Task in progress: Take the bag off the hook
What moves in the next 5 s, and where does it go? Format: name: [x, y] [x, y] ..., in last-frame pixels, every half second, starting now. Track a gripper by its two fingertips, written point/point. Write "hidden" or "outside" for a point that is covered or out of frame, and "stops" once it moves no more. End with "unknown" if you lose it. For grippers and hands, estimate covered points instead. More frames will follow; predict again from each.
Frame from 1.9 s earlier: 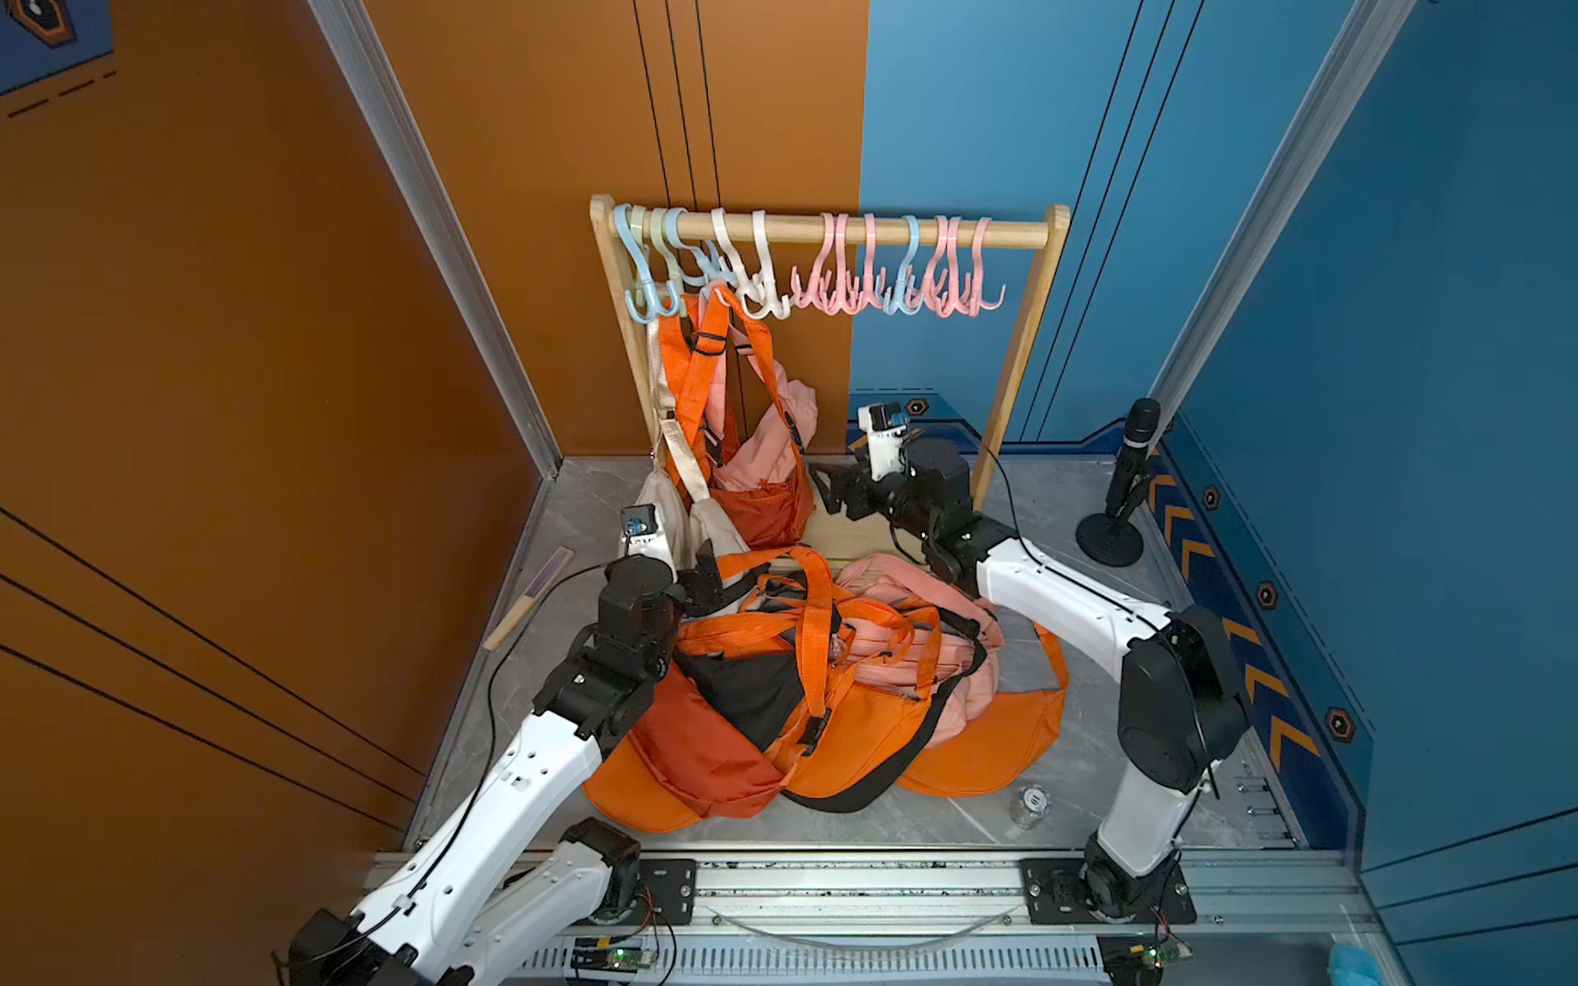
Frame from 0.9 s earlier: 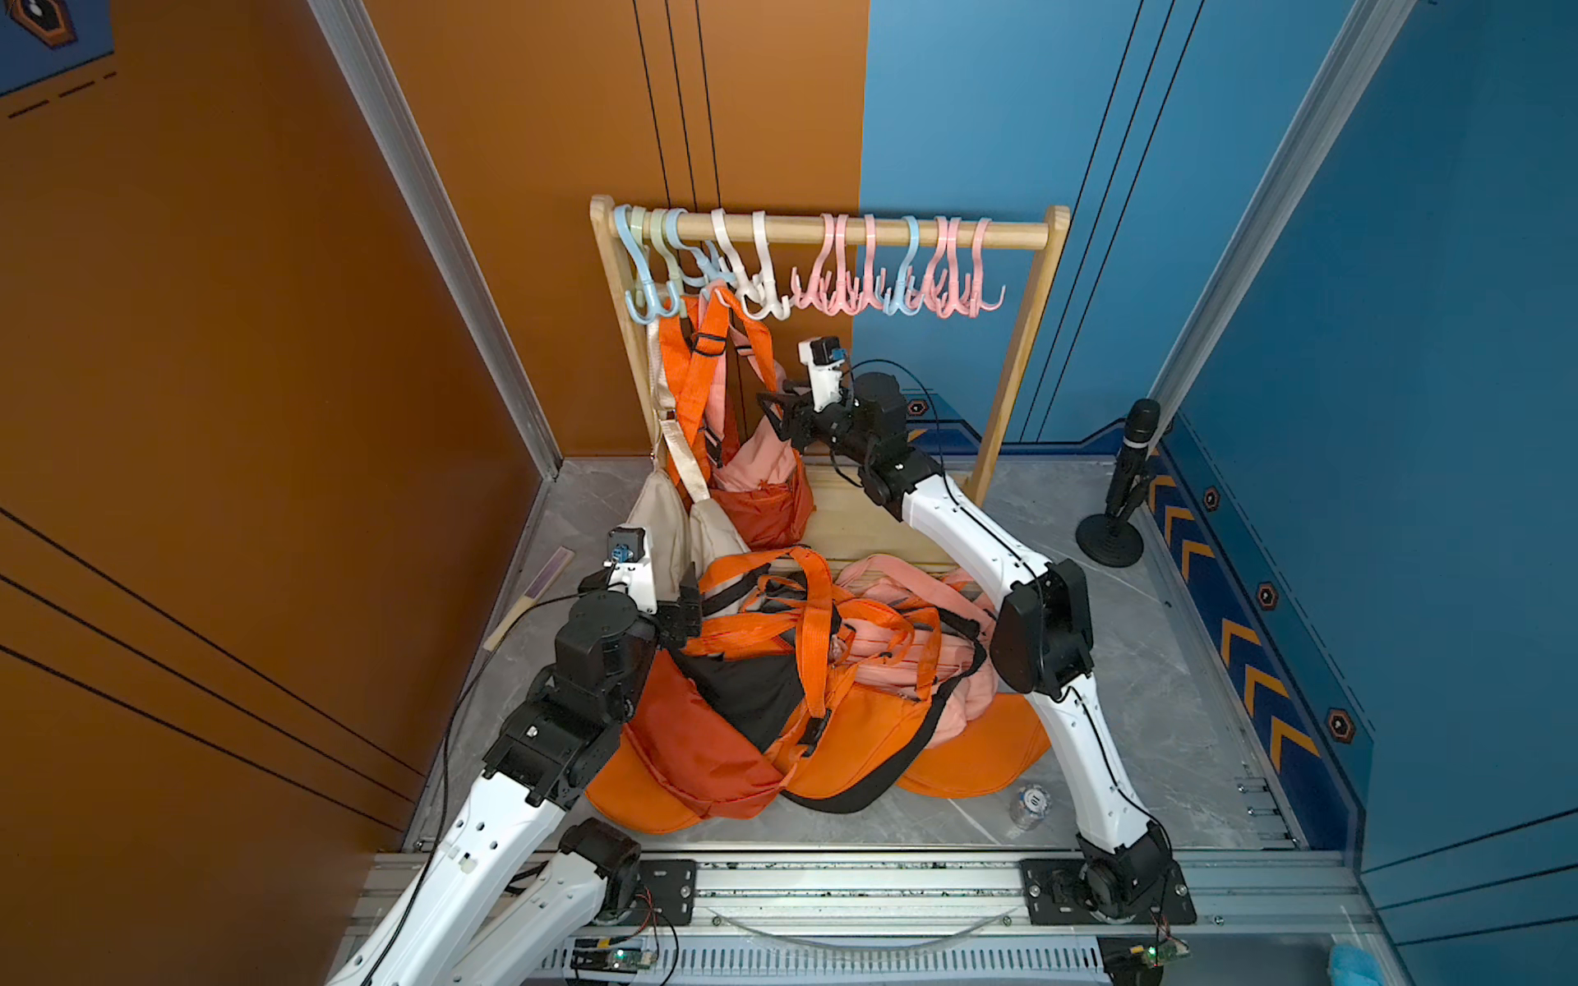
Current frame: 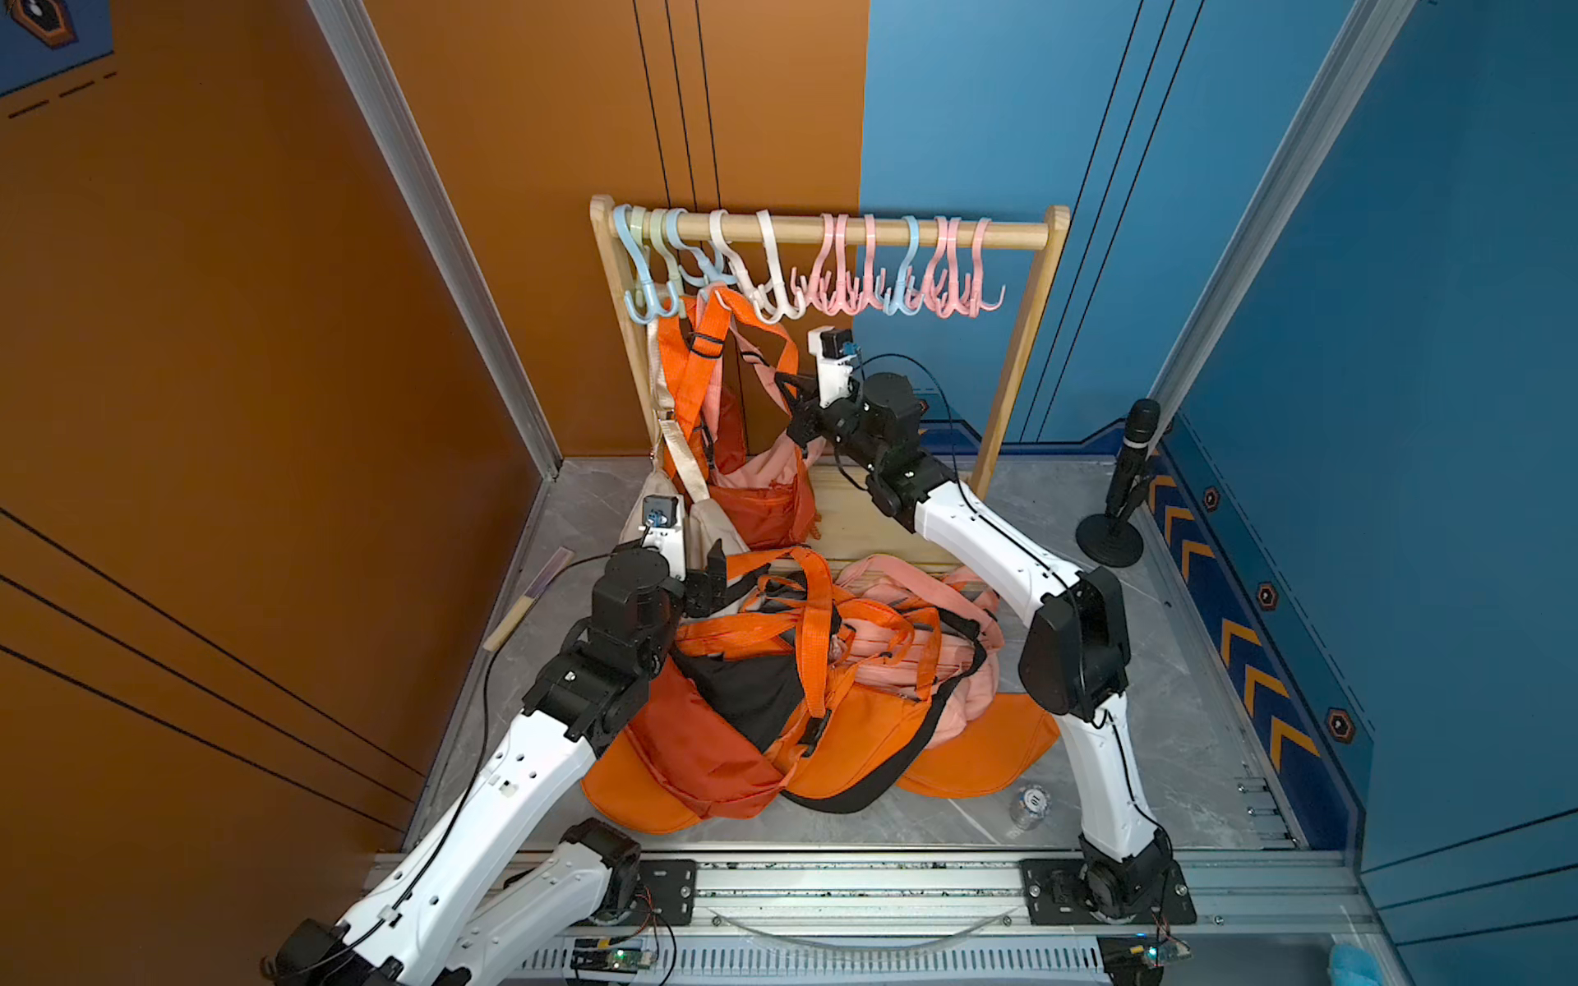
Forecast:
red bag with orange strap: [757, 451] [799, 463] [801, 466] [799, 465] [797, 464] [774, 458] [715, 439] [752, 414] [738, 470] [708, 523] [658, 648]
robot's left gripper: [658, 537]/[720, 544] [679, 452]/[739, 457] [707, 378]/[761, 385] [741, 366]/[747, 367] [750, 348]/[751, 348] [709, 320]/[710, 320] [632, 266]/[633, 266] [626, 264]/[627, 264] [598, 282]/[600, 282] [540, 347]/[542, 347] [434, 480]/[436, 480]
robot's right gripper: [778, 375]/[780, 374] [849, 348]/[851, 348] [867, 350]/[868, 349] [873, 348]/[875, 347] [864, 350]/[866, 350] [816, 358]/[817, 357] [806, 306]/[808, 305] [821, 306]/[823, 306] [826, 327]/[827, 326] [810, 393]/[812, 391] [768, 526]/[769, 523]

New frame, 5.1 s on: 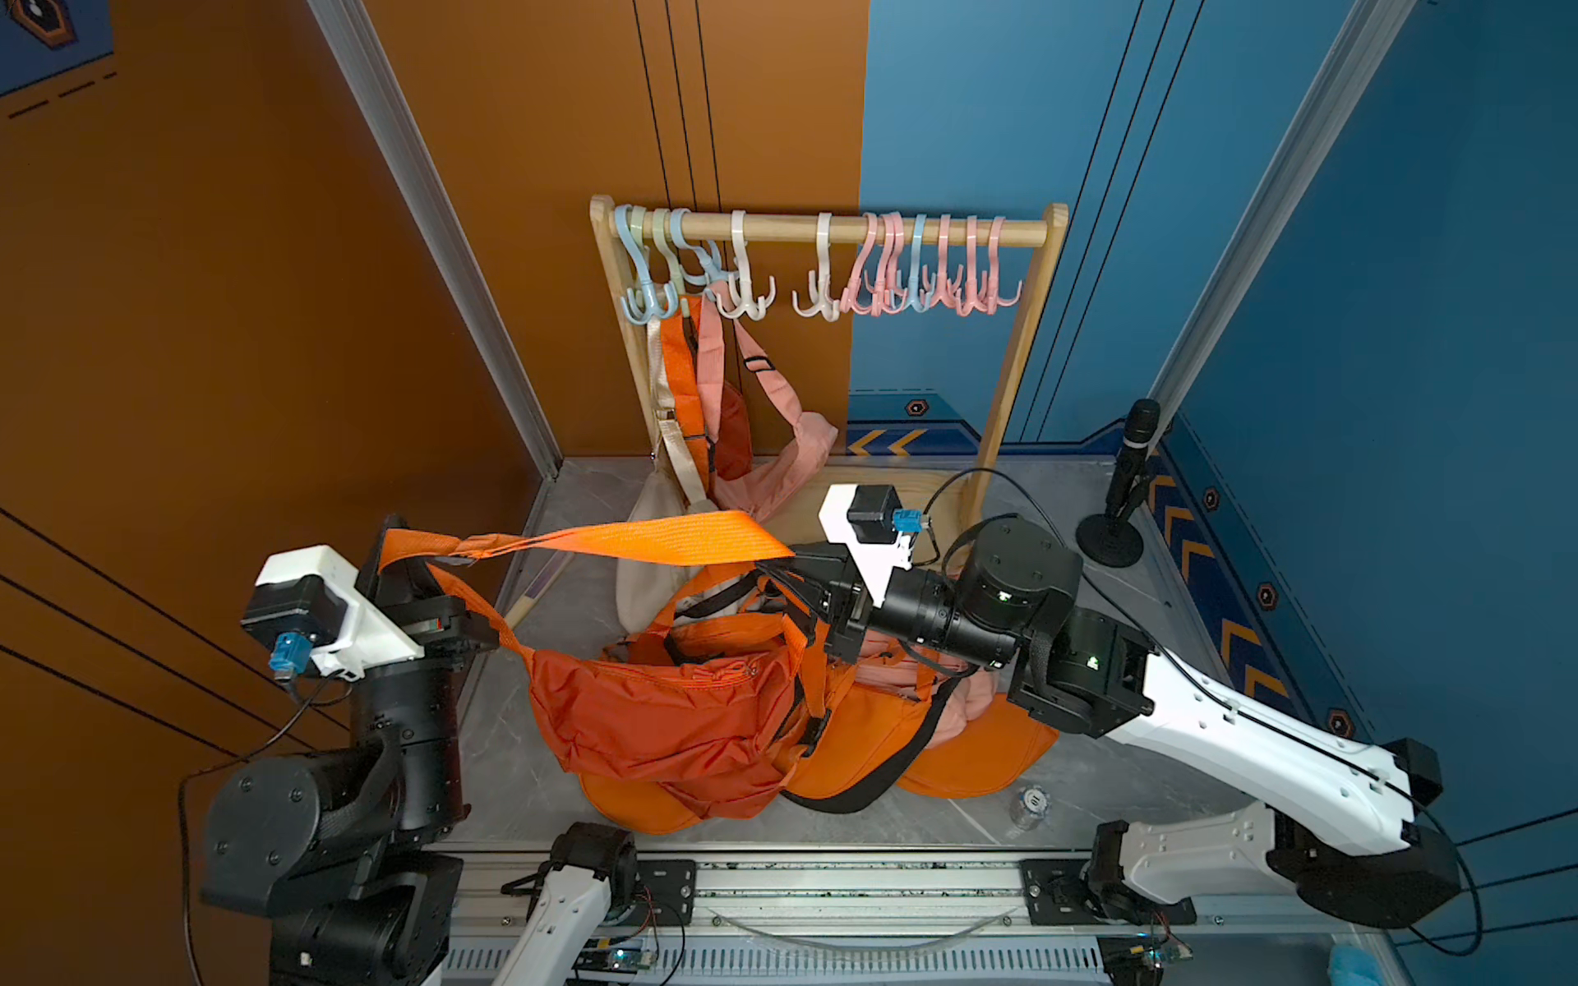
red bag with orange strap: [648, 673] [673, 725] [700, 707] [727, 685] stops
robot's left gripper: [411, 512]/[413, 511] [493, 545]/[495, 545] [632, 542]/[633, 542] [693, 555]/[704, 556] [669, 543]/[728, 546] [626, 504]/[690, 501] [685, 432]/[715, 433] [703, 385]/[751, 388] [694, 382]/[745, 381] [711, 375]/[712, 375] [704, 376]/[706, 376]
robot's right gripper: [757, 557]/[759, 554] [775, 611]/[777, 609] [846, 597]/[848, 596] [871, 582]/[873, 581] [863, 576]/[906, 573] [869, 561]/[922, 553] [832, 503]/[880, 485] [821, 505]/[865, 486] [816, 502]/[857, 483] [799, 470]/[839, 449] [767, 431]/[808, 402]

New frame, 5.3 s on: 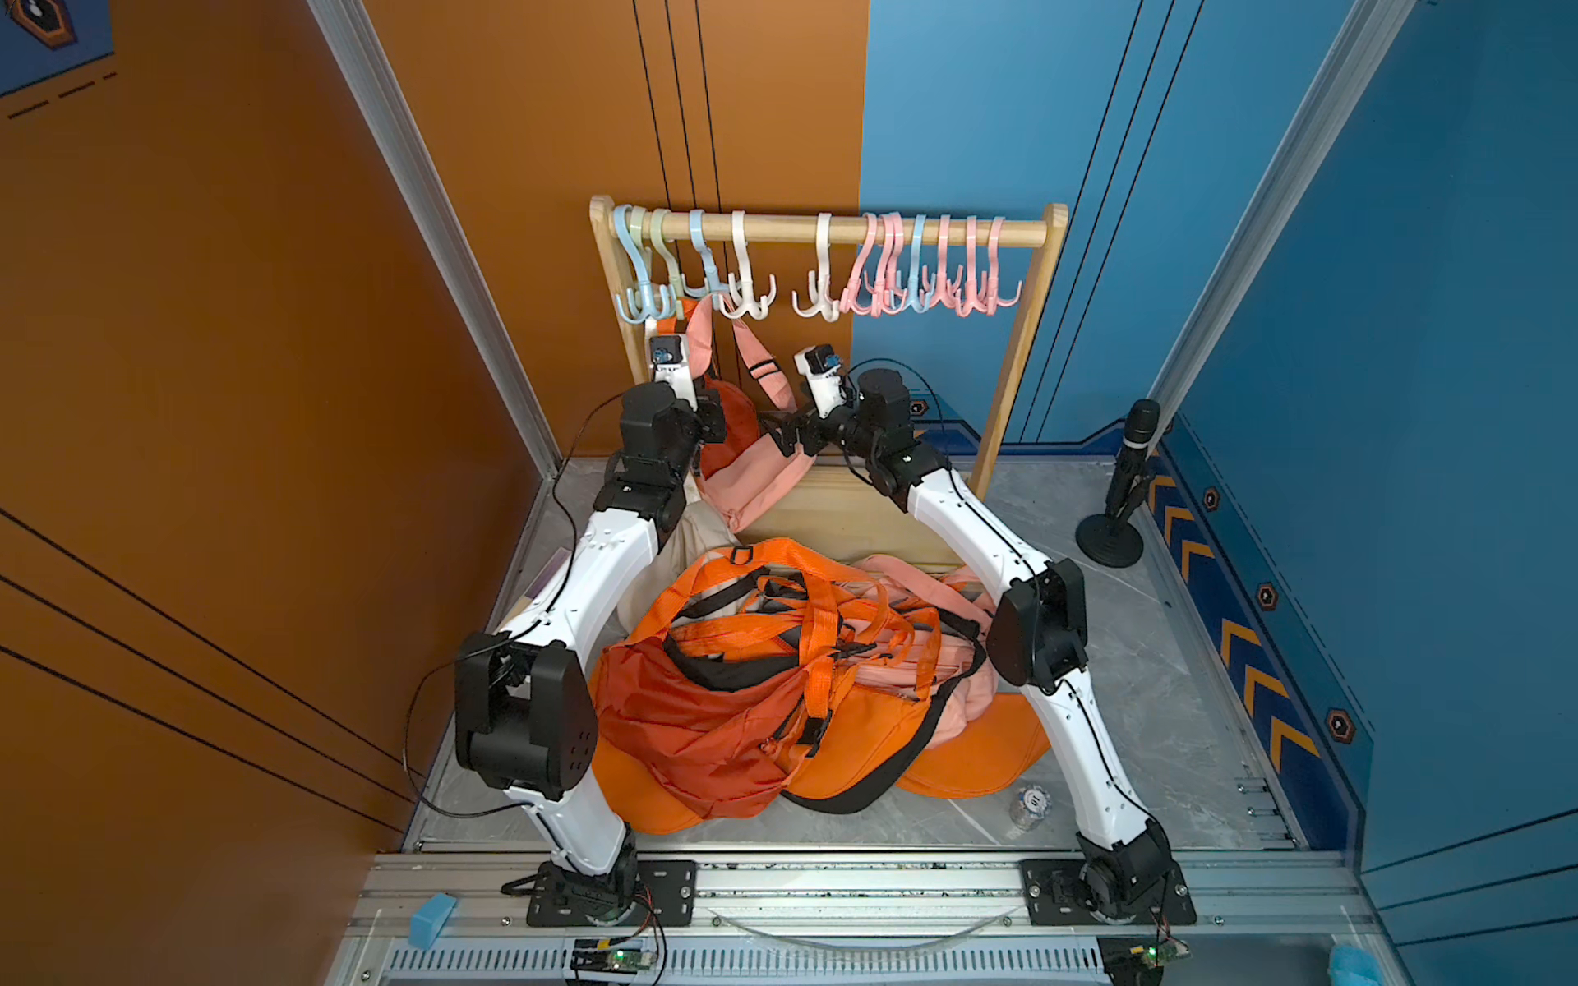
pink bag: [754, 444] [757, 444] [749, 432] [738, 417] [727, 420] [711, 441] [677, 549] [670, 652] [723, 663] [767, 661] [792, 666]
robot's left gripper: [700, 378]/[702, 378] [691, 381]/[693, 381] [687, 362]/[688, 362] [684, 320]/[685, 320] [659, 302]/[661, 302] [626, 316]/[628, 316] [533, 395]/[535, 395] [503, 484]/[506, 484] [634, 511]/[636, 511] [759, 514]/[760, 514] [789, 513]/[819, 524]
robot's right gripper: [760, 414]/[801, 386] [777, 394]/[795, 385] [782, 390]/[783, 389] [766, 391]/[768, 390] [770, 397]/[772, 396] [761, 426]/[763, 425] [738, 523]/[739, 520] [744, 641]/[745, 638] [800, 669]/[801, 667] [844, 649]/[852, 645] [877, 634]/[896, 631]

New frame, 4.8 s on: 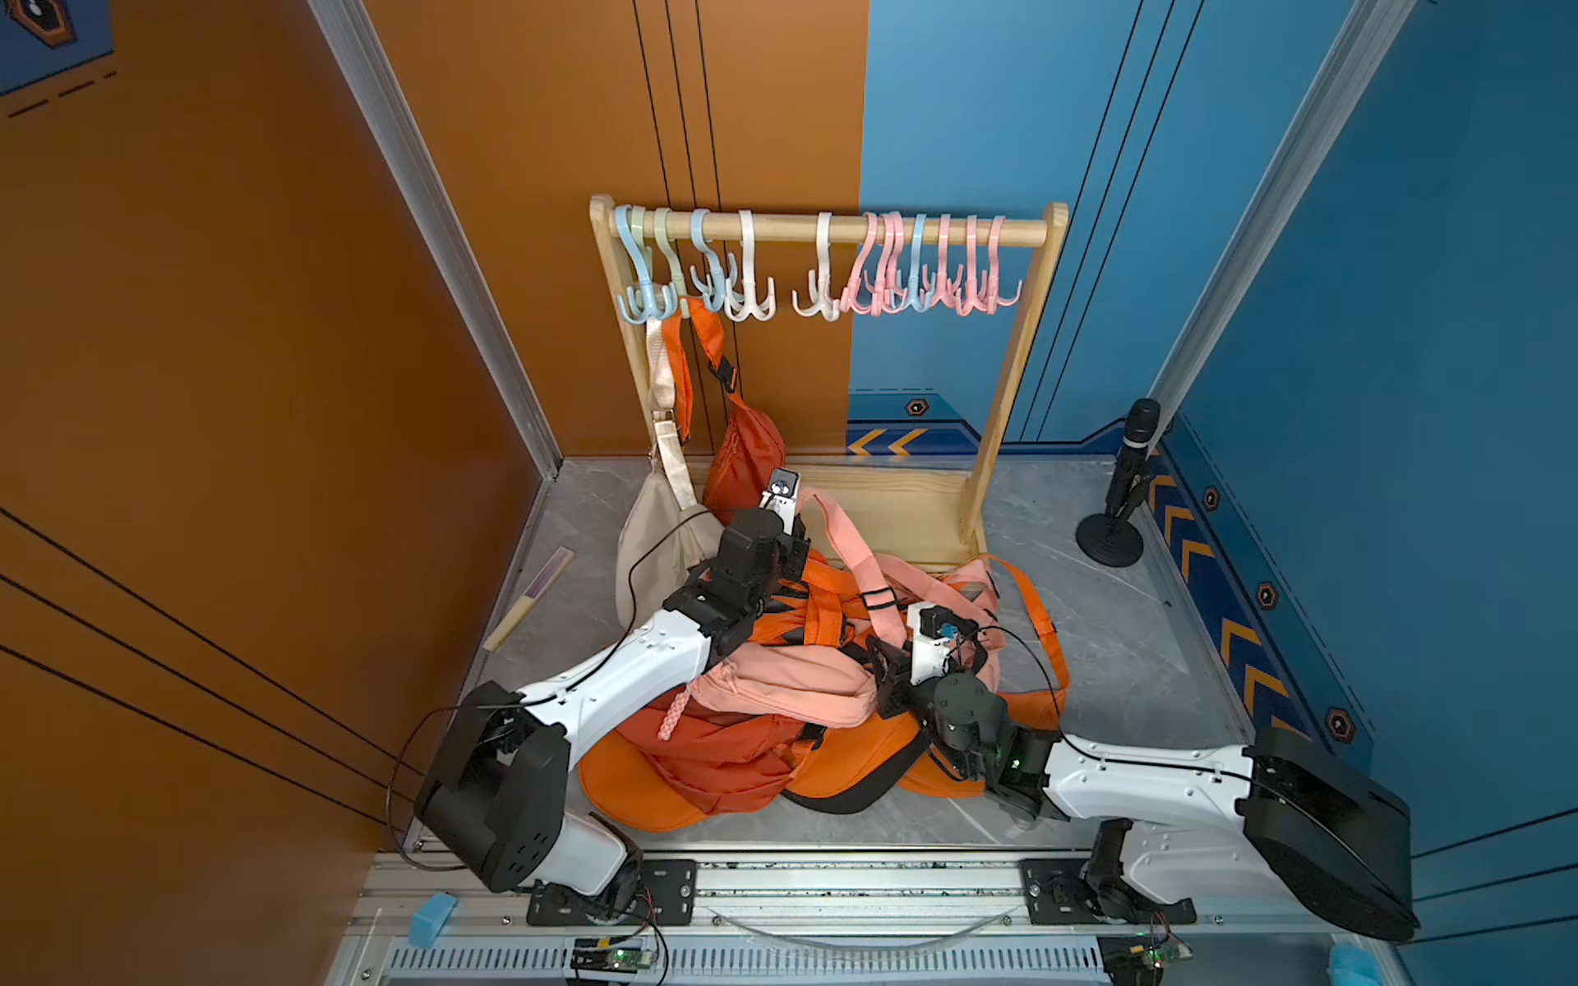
robot's left gripper: [778, 511]/[798, 517] [785, 520]/[824, 532] [729, 508]/[790, 514] [647, 449]/[676, 445] [666, 400]/[708, 395] [688, 382]/[709, 381] [698, 377]/[699, 377] [688, 357]/[689, 357] [685, 377]/[712, 377] [687, 394]/[717, 392] [703, 372]/[707, 372]
robot's right gripper: [868, 640]/[880, 637] [873, 627]/[925, 624] [886, 620]/[944, 618] [878, 602]/[938, 586] [881, 593]/[941, 574] [874, 606]/[931, 586] [864, 572]/[921, 552] [847, 535]/[903, 508] [773, 461]/[822, 430] [781, 463]/[827, 434] [795, 462]/[839, 437]

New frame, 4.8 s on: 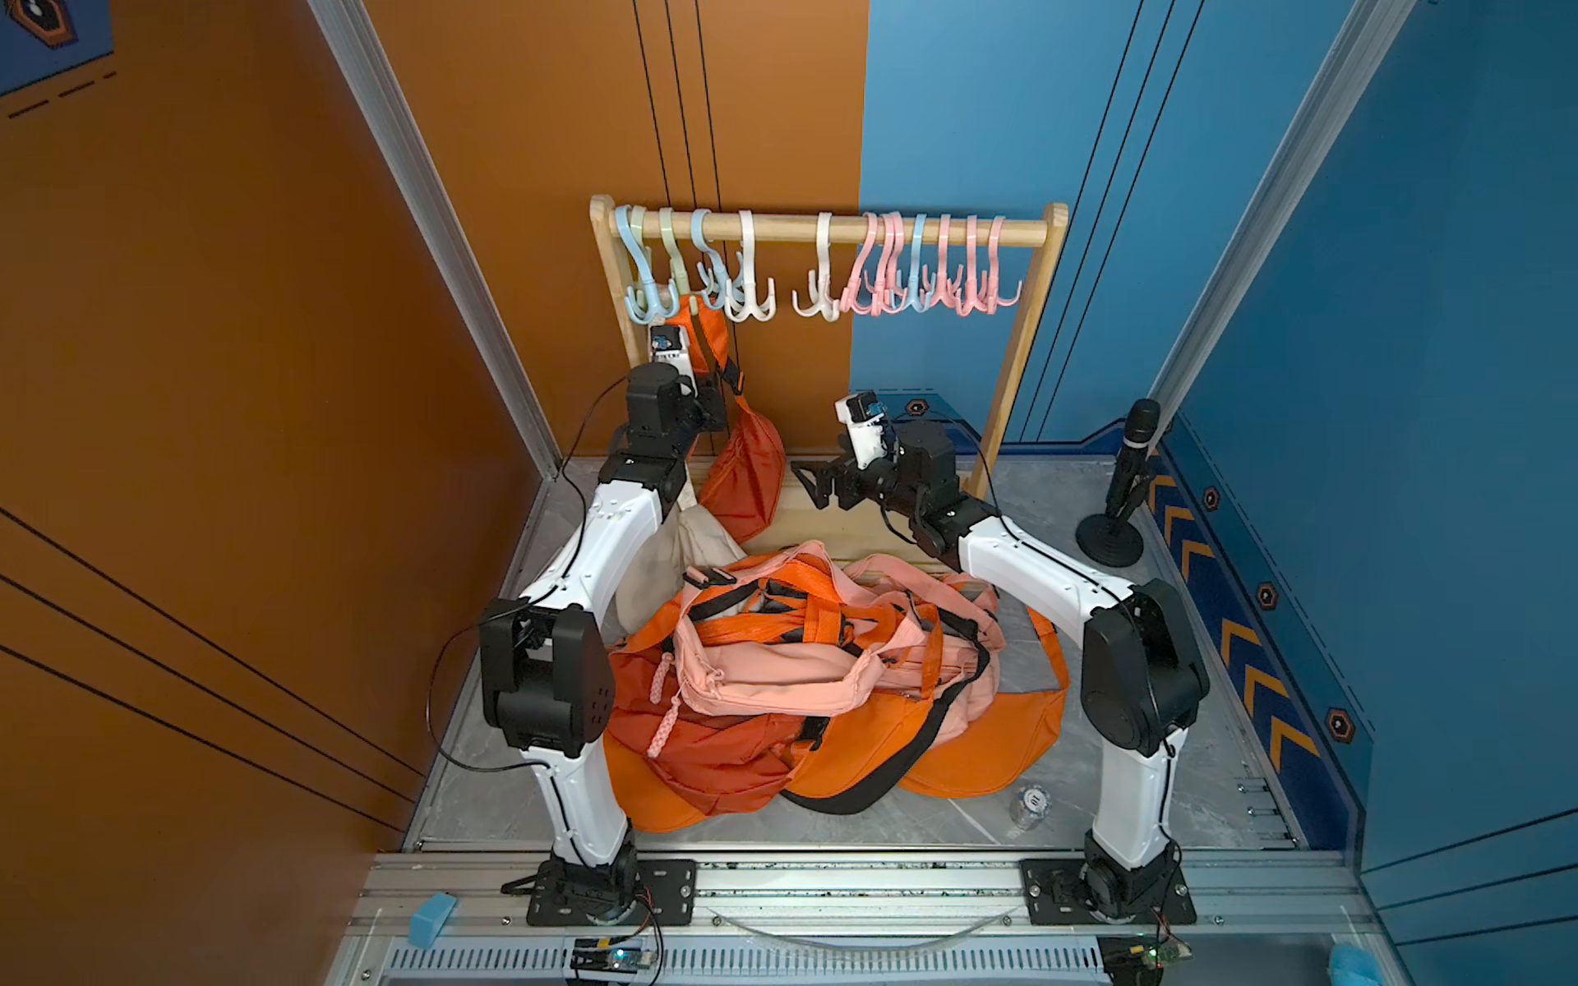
robot's left gripper: [696, 377]/[716, 376] [705, 370]/[706, 370] [692, 357]/[693, 357] [688, 363]/[689, 363] [682, 364]/[683, 364] [674, 351]/[674, 351] [676, 350]/[677, 350] [703, 341]/[704, 341] [671, 312]/[672, 312] [660, 256]/[661, 256] [676, 265]/[677, 265]
robot's right gripper: [793, 465]/[838, 439] [789, 458]/[830, 429] [759, 423]/[798, 396] [729, 418]/[768, 399] [775, 386]/[779, 385] [772, 405]/[782, 402] [749, 399]/[797, 384] [774, 410]/[776, 410] [789, 399]/[791, 399] [808, 415]/[810, 415] [824, 419]/[826, 419]

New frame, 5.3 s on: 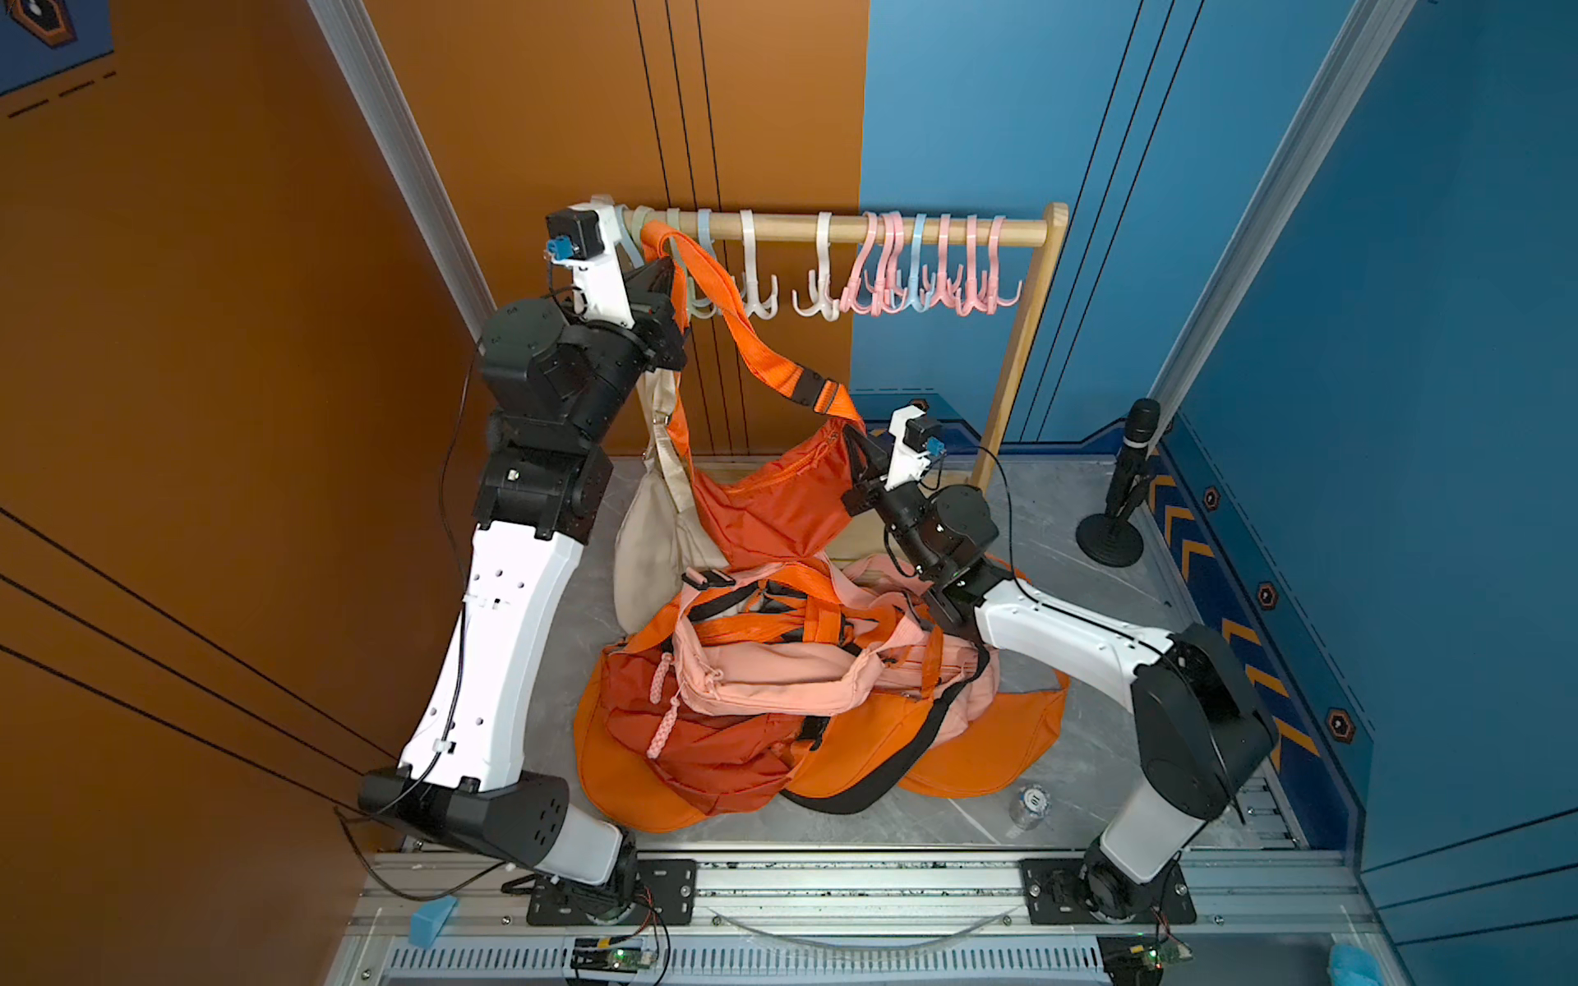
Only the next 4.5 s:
red bag with orange strap: [769, 463] [843, 520] [959, 616] [989, 666] [999, 688] [1001, 698] [1011, 705] stops
robot's left gripper: [672, 264]/[673, 264] [743, 337]/[745, 338] [856, 433]/[857, 434] [922, 468]/[923, 468] [932, 500]/[933, 500] [923, 505]/[943, 514] [880, 478]/[918, 492] [694, 418]/[738, 413] [644, 472]/[682, 455] [679, 485]/[687, 481]
robot's right gripper: [846, 428]/[848, 427] [928, 465]/[931, 464] [1055, 566]/[1058, 566] [1089, 648]/[1092, 649] [1088, 679]/[1090, 680] [1072, 658]/[1103, 680] [1065, 609]/[1124, 648] [1005, 532]/[1072, 543] [841, 457]/[898, 442] [790, 419]/[842, 402]

